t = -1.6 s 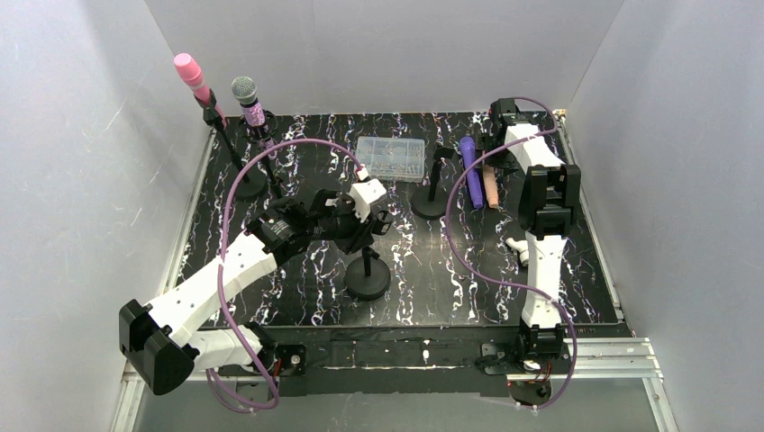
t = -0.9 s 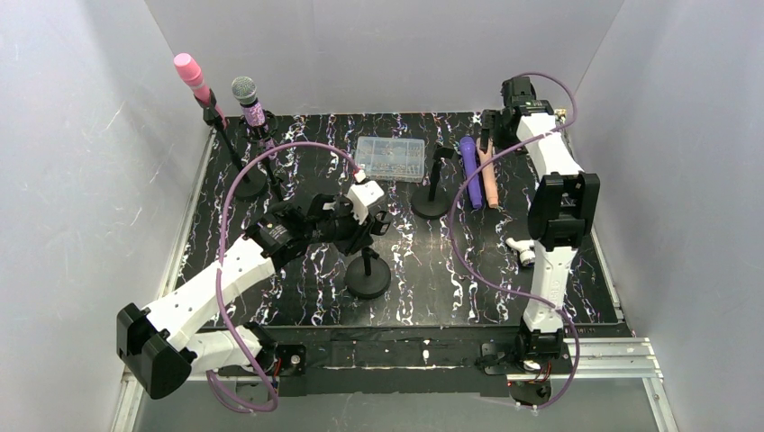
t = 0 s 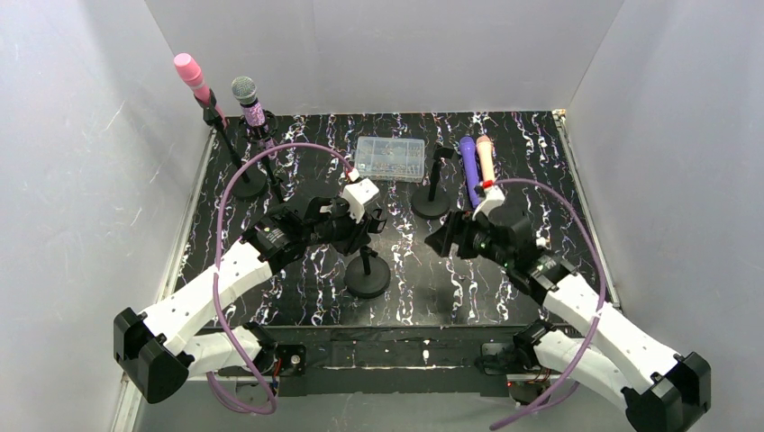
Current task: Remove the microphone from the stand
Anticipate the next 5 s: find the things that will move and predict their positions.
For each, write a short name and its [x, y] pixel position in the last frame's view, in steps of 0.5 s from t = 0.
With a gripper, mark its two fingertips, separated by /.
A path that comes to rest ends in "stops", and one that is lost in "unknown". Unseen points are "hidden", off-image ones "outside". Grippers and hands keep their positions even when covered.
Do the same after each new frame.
black round-base microphone stand: [369, 258] [375, 256] [381, 254] stops
robot's left gripper: [368, 232]/[372, 237] [372, 228]/[376, 233] [380, 229]/[384, 234] [382, 229]/[386, 233] [382, 229]/[387, 234] [383, 228]/[388, 233] [382, 228]/[386, 233] [386, 229]/[390, 233] stops
robot's right gripper: [427, 238]/[451, 238] [395, 246]/[407, 261] [395, 238]/[400, 259] [389, 243]/[392, 257] [389, 243]/[391, 253] [388, 243]/[393, 249] [384, 242]/[391, 241] [384, 243]/[408, 239] [400, 237]/[413, 260] [391, 240]/[395, 267] [401, 233]/[401, 257]

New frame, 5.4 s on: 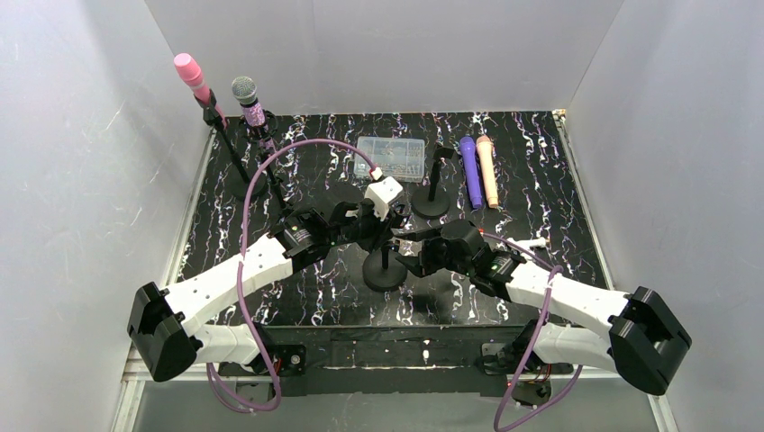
robot's right gripper: [398, 236]/[399, 257] [395, 237]/[396, 254] [394, 238]/[395, 250] [393, 235]/[398, 242] [391, 231]/[400, 235] [392, 232]/[407, 232] [407, 233]/[420, 240] [406, 233]/[413, 258] [400, 231]/[404, 252] [401, 235]/[404, 249] [399, 235]/[402, 246]

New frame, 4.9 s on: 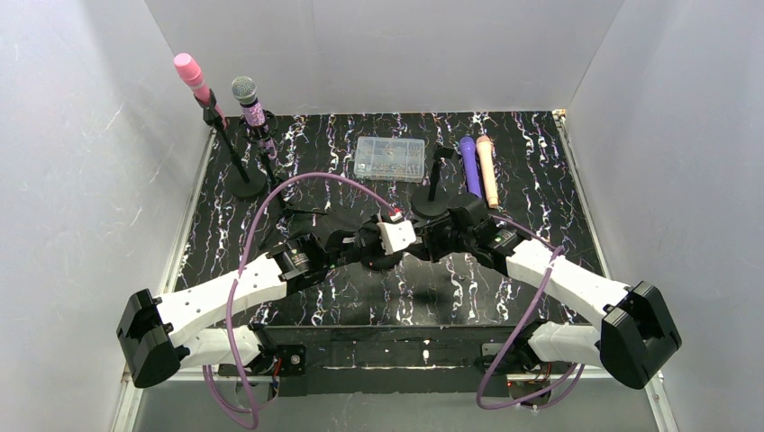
black round-base microphone stand: [388, 247] [386, 245] [384, 246] [382, 248] [380, 249] [380, 251] [380, 252] [381, 233] [384, 201] [388, 188] [389, 187]
robot's left gripper: [399, 231]/[401, 238] [395, 230]/[398, 236] [390, 226]/[394, 232] [387, 224]/[391, 229] [382, 224]/[387, 228] [382, 232]/[387, 236] [383, 230]/[388, 234] [389, 204]/[394, 208] [385, 178]/[390, 181] [390, 163]/[395, 165] [381, 156]/[404, 169]
robot's right gripper: [400, 236]/[402, 248] [398, 232]/[401, 242] [395, 224]/[397, 232] [398, 224]/[398, 224] [416, 213]/[421, 220] [426, 210]/[436, 218] [422, 193]/[449, 206] [438, 169]/[468, 180] stops

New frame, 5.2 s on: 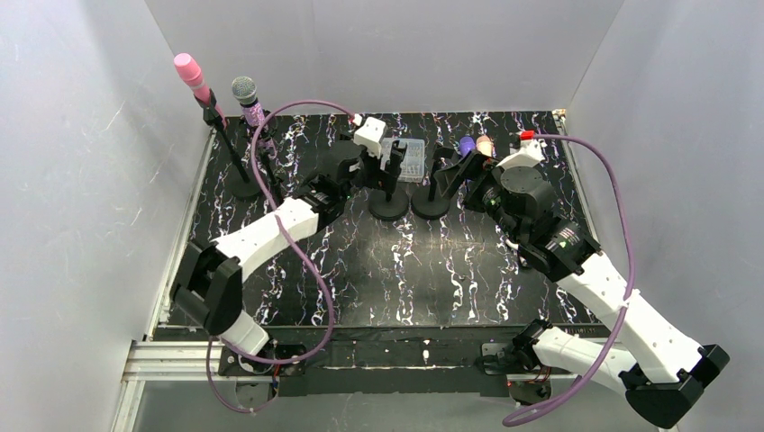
glittery purple microphone: [254, 116] [254, 116] [254, 116] [254, 116] [254, 116] [254, 116] [259, 120] [272, 130] [285, 140] [329, 163] [375, 179]
black tripod stand with shock mount: [279, 185] [279, 185] [279, 185] [279, 185] [279, 185] [279, 185] [283, 188] [293, 196] [303, 203] [326, 227] [345, 236]
robot's left gripper: [370, 152]/[400, 168] [332, 150]/[369, 164] [261, 167]/[305, 172] [244, 165]/[285, 164] [250, 152]/[282, 150] [257, 150]/[278, 148] [259, 149]/[272, 148] [266, 156]/[279, 156] [290, 178]/[302, 180] [327, 197]/[336, 204] [360, 193]/[367, 203]
robot's right gripper: [438, 172]/[470, 182] [440, 174]/[473, 183] [431, 179]/[463, 187] [424, 184]/[457, 190] [419, 186]/[451, 191] [419, 189]/[450, 194] [419, 189]/[451, 193] [420, 189]/[451, 193] [419, 188]/[452, 189] [417, 181]/[451, 178] [411, 180]/[443, 173]

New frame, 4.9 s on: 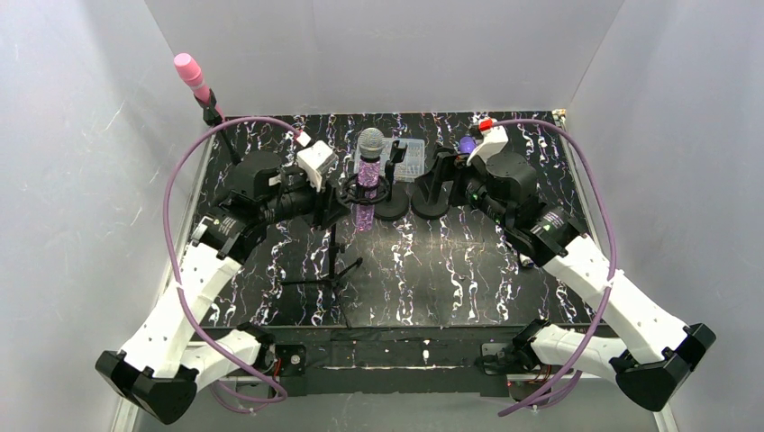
glittery purple microphone: [368, 178] [398, 182] [395, 186] [392, 188] [392, 185] [390, 189] [393, 191] [393, 191] [393, 190] [393, 185] [395, 170]
black tripod stand with shock mount: [341, 235] [354, 237] [355, 241] [356, 242] [369, 237] stops
robot's left gripper: [343, 197]/[350, 206] [370, 192]/[375, 203] [366, 198]/[371, 210] [363, 201]/[369, 213] [366, 202]/[372, 214] [369, 195]/[378, 214] [368, 203]/[376, 223] [370, 211]/[374, 222] stops
robot's right gripper: [417, 179]/[451, 175] [405, 183]/[436, 172] [373, 187]/[406, 172] [381, 178]/[399, 172] [380, 174]/[399, 165] [381, 182]/[400, 174] [383, 182]/[401, 174] [383, 182]/[402, 174] [383, 181]/[402, 173] [383, 171]/[402, 162] [385, 153]/[405, 144]

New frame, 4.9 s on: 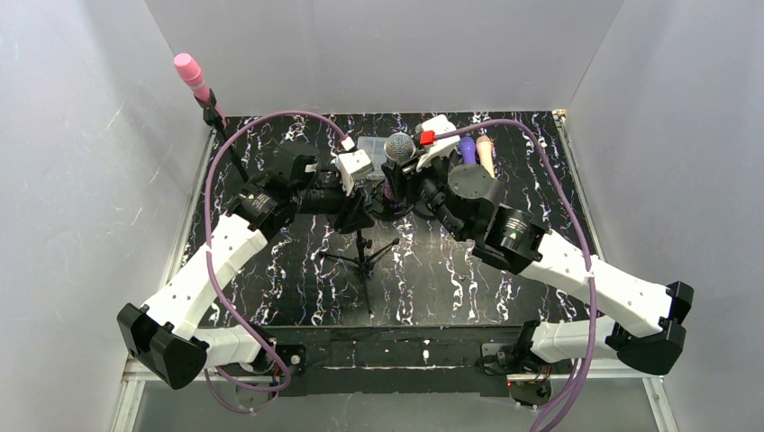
glittery purple microphone: [394, 174] [399, 156] [401, 148] [418, 136] [436, 136] [491, 138] [520, 143] [518, 159] [512, 167] stops
robot's left gripper: [370, 209]/[374, 219] [370, 208]/[374, 218] [370, 207]/[375, 217] [368, 203]/[376, 219] [360, 185]/[378, 216] [334, 168]/[361, 197] [324, 187]/[351, 215] [322, 201]/[347, 230] [321, 206]/[345, 236] stops
robot's right gripper: [383, 165]/[403, 156] [386, 146]/[407, 137] [389, 138]/[411, 129] [409, 122]/[432, 114] [429, 124]/[454, 118] [504, 107]/[525, 107] [521, 118]/[538, 120] [515, 137]/[530, 139] [504, 155]/[518, 156] [501, 156]/[517, 158] [497, 155]/[519, 158]

